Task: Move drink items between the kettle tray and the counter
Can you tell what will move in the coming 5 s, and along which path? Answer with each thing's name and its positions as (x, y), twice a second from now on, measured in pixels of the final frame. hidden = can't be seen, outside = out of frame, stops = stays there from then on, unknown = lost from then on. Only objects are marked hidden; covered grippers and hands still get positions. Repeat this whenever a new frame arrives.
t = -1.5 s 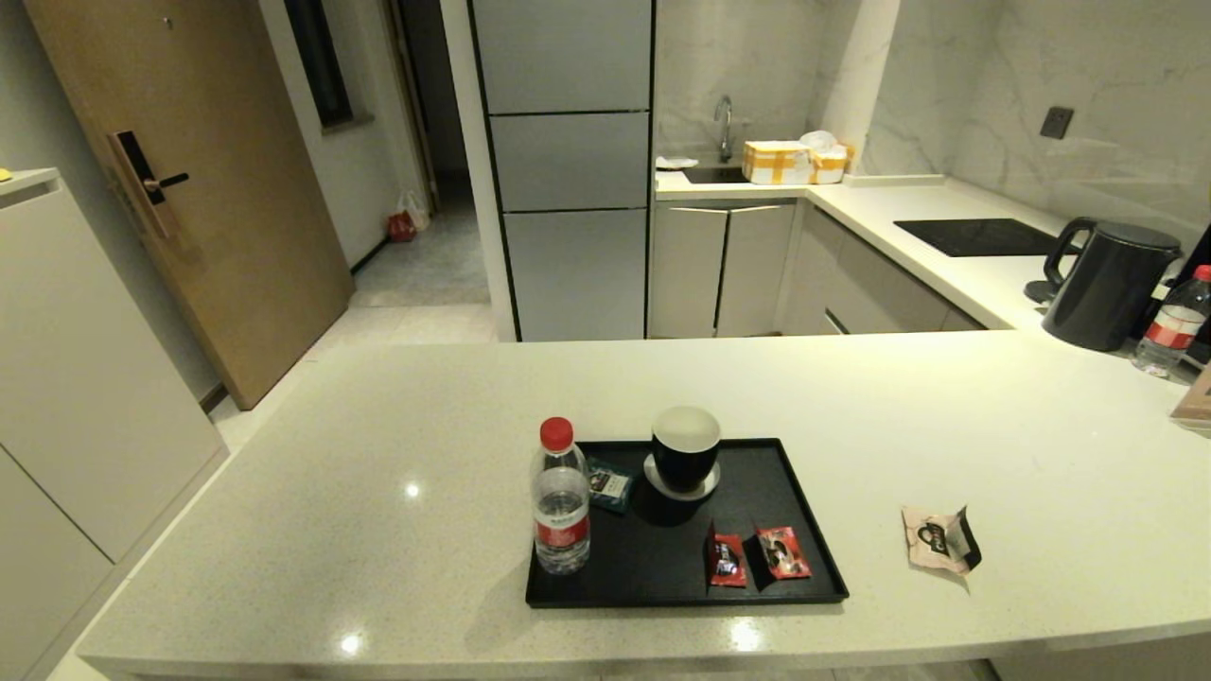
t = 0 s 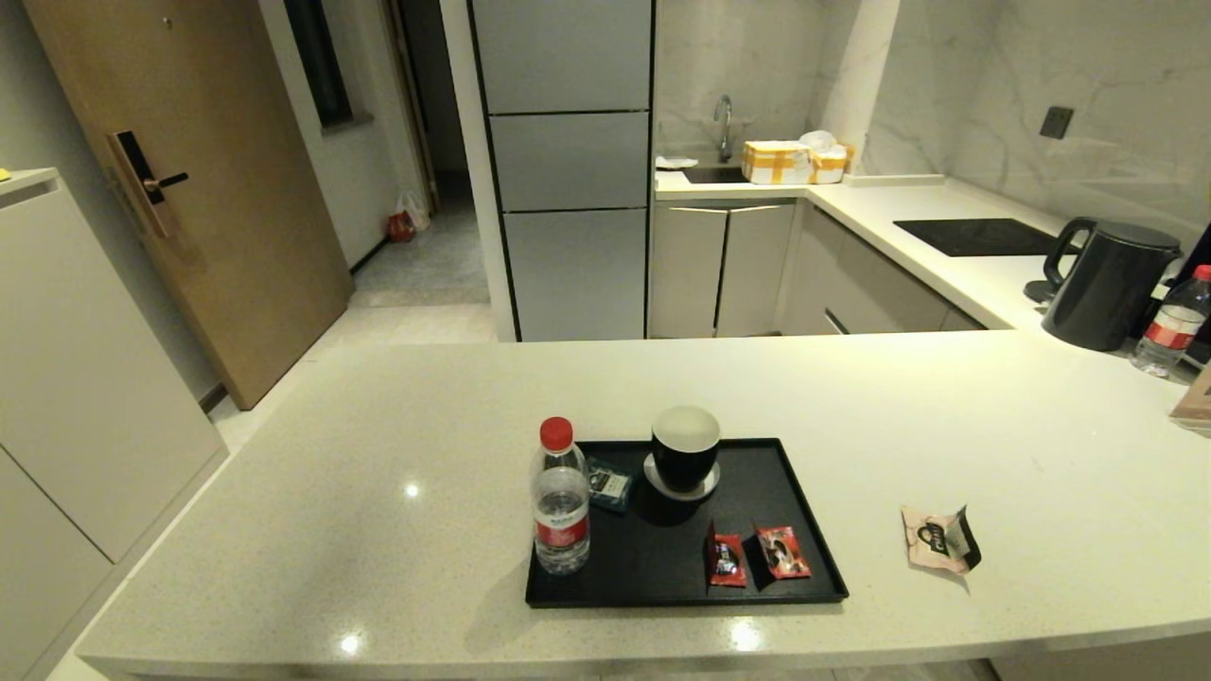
pink drink sachet: (940, 541) (940, 541) (940, 541) (940, 541) (940, 541) (941, 541) (945, 538) (950, 536) (885, 502) (816, 466) (787, 482)
robot's right gripper: outside outside (1147, 517) (1005, 512) (993, 533) (990, 539) (974, 536) (978, 536) (945, 483) (849, 450) (815, 472)

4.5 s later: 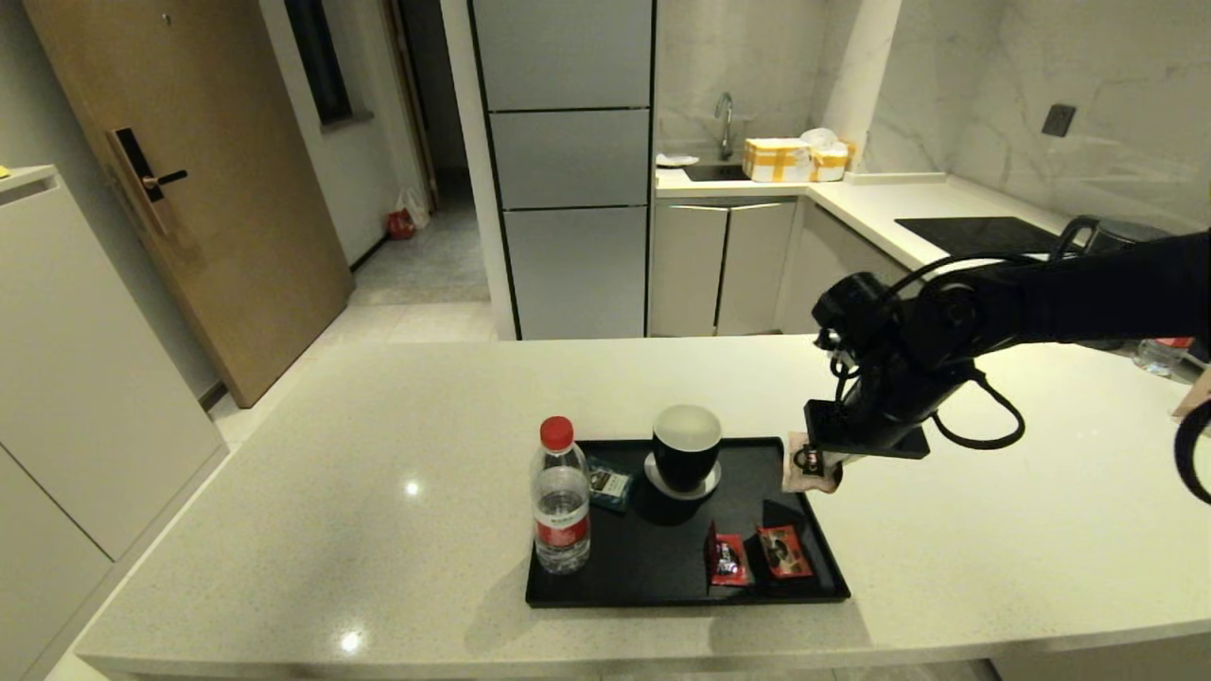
pink drink sachet: (812, 463) (787, 479) (778, 431) (767, 453) (764, 475) stops
robot's right gripper: (845, 453) (814, 470) (804, 430) (794, 452) (790, 459) (825, 440) (1020, 418) outside outside outside outside

